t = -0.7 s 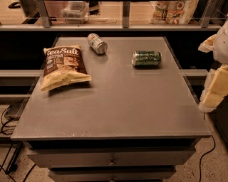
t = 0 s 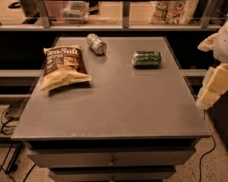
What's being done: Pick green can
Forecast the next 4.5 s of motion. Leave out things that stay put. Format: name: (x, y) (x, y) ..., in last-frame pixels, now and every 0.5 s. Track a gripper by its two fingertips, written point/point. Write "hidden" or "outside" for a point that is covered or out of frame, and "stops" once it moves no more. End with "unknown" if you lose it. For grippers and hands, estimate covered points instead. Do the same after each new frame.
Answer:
green can: (147, 59) (147, 59) (147, 59) (147, 59) (147, 59) (147, 59) (147, 59) (146, 58) (142, 57) (136, 53)
robot gripper: (201, 106)/(199, 47) (189, 97)/(194, 44) (177, 88)/(188, 42) (166, 81)/(182, 43) (155, 73)/(177, 43) (146, 67)/(171, 44) (141, 66)/(165, 45) (138, 67)/(158, 47) (137, 65)/(151, 50) (138, 58)/(146, 47)

